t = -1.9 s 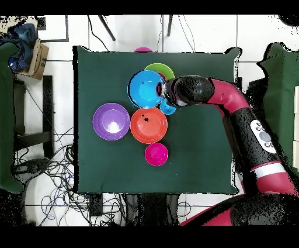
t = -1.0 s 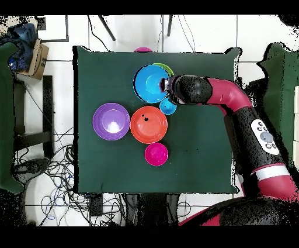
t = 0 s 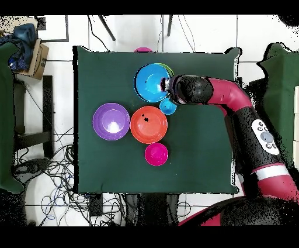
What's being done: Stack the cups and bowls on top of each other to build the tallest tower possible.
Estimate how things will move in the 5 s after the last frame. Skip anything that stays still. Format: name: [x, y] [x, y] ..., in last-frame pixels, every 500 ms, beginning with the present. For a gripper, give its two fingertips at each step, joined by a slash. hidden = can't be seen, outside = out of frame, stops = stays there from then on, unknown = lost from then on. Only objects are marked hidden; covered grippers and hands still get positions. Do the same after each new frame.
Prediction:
large blue bowl: [153, 83] [154, 84] [158, 86] [161, 89] [162, 89] [163, 89] [166, 85] [158, 75] [149, 67] [151, 67] [153, 66]
gripper: [168, 81]/[168, 81] [167, 81]/[170, 81] [170, 83]/[179, 83] [173, 82]/[181, 82] [173, 81]/[181, 82] [173, 79]/[182, 80] [169, 66]/[178, 66] [160, 55]/[169, 55] [158, 53]/[167, 54] [160, 55]/[169, 55] [161, 56]/[170, 56]

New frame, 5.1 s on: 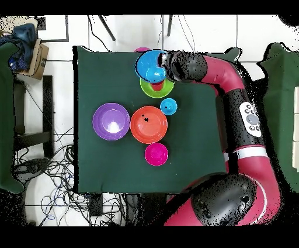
large blue bowl: [153, 66] [151, 67] [144, 74] [138, 83] [134, 86] [136, 85] [139, 88] [144, 88] [143, 89] [140, 89] [135, 88]
small red cup: [157, 83] [157, 83] [159, 83] hidden hidden [158, 78] [159, 78] [164, 76] [163, 75] [160, 77] [158, 78]
gripper: [161, 56]/[170, 56] [160, 57]/[169, 58] [150, 68]/[160, 68] [145, 72]/[155, 71] [146, 77]/[155, 76] [153, 82]/[162, 82] [158, 84]/[164, 84] [162, 85]/[162, 85] [160, 85]/[160, 85] [158, 85]/[158, 85] [153, 86]/[153, 86]

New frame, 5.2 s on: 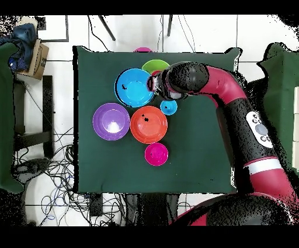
large blue bowl: [134, 88] [137, 87] [154, 78] [164, 69] [169, 66] [168, 67] [168, 67] [167, 67] [164, 68] [160, 67] [161, 66]
gripper: [153, 85]/[153, 85] [157, 83]/[157, 83] [175, 76]/[175, 76] [187, 64]/[187, 64] [187, 66]/[187, 66] [187, 67]/[187, 67] [187, 67]/[187, 67] [186, 67]/[186, 67] [183, 66]/[183, 66] [179, 66]/[179, 66] [179, 66]/[179, 66]

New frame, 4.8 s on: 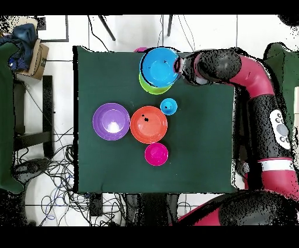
large blue bowl: [159, 67] [163, 64] [164, 63] [163, 63] [163, 63] [163, 63] [163, 63] [163, 63] [167, 64] [166, 58] [166, 59]
gripper: [179, 66]/[179, 66] [174, 64]/[183, 66] [173, 61]/[182, 63] [173, 60]/[178, 61] [175, 61]/[175, 61] [171, 60]/[180, 62] [173, 59]/[182, 60] [176, 63]/[185, 64] [175, 70]/[182, 71] [180, 62]/[180, 62] [180, 62]/[180, 62]

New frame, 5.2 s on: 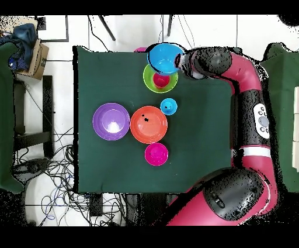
large blue bowl: [166, 59] [165, 59] [167, 54] [169, 43] [167, 37] [162, 37] [153, 45] [147, 53] [140, 60] [140, 66] [148, 71]
small red cup: [162, 80] [158, 87] [161, 82] [161, 83] [161, 83] [161, 83] [161, 83] [161, 83] [161, 83] [161, 83] hidden
gripper: [180, 61]/[180, 61] [182, 58]/[182, 58] [186, 50]/[186, 50] [189, 39]/[189, 39] [187, 28]/[187, 28] [180, 31]/[180, 31] [171, 39]/[171, 39] [164, 47]/[164, 47] [154, 53]/[154, 53] [156, 56]/[156, 56] [166, 63]/[166, 63]

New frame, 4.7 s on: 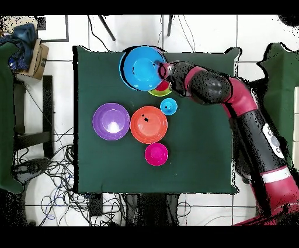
large blue bowl: [143, 68] [151, 73] [152, 73] [153, 71] [156, 70] [161, 68] [164, 63] [163, 57] stops
gripper: [160, 60]/[160, 60] [167, 64]/[167, 64] [166, 63]/[166, 63] [168, 62]/[168, 62] [171, 60]/[171, 60] [177, 58]/[177, 58] [181, 51]/[181, 51] [177, 47]/[177, 47] stops

